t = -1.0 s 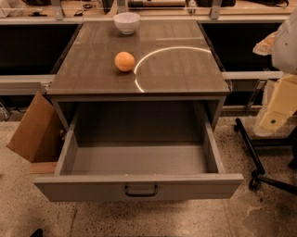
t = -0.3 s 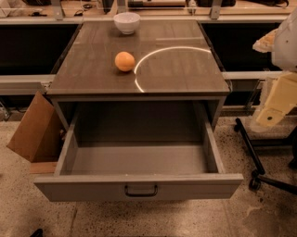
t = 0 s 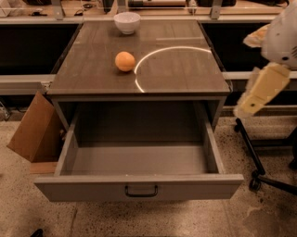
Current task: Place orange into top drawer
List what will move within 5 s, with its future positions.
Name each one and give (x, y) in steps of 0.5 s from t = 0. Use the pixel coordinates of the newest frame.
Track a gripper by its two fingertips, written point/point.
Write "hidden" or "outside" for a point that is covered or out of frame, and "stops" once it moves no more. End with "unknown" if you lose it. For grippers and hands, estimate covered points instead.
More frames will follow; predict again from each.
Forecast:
robot gripper with yellow fingers: (239, 114)/(245, 41) (213, 96)/(223, 37) (199, 88)/(209, 37) (179, 83)/(196, 39) (155, 79)/(178, 42) (142, 77)/(166, 44) (134, 76)/(158, 45) (128, 75)/(152, 45) (123, 74)/(146, 46) (120, 73)/(138, 49) (118, 70)/(130, 52)

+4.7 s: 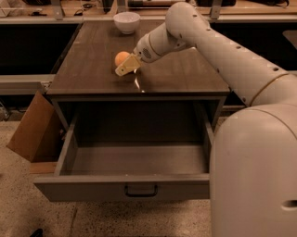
orange: (125, 62) (122, 61) (121, 55) (131, 68) (134, 71) (138, 92) (139, 108) (140, 120) (141, 128) (141, 137) (141, 140)
robot gripper with yellow fingers: (119, 73)/(135, 50) (118, 69)/(127, 53) (118, 64)/(124, 50) (128, 78)/(134, 62) (131, 82)/(137, 66) (136, 103)/(141, 86) (137, 120)/(143, 102) (138, 131)/(143, 113) (138, 139)/(144, 123) (138, 146)/(144, 131) (138, 149)/(144, 135)

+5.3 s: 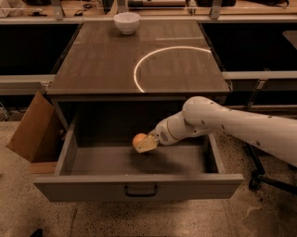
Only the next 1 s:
robot gripper with yellow fingers: (139, 150)/(144, 137) (141, 149)/(151, 134) (138, 153)/(161, 130)

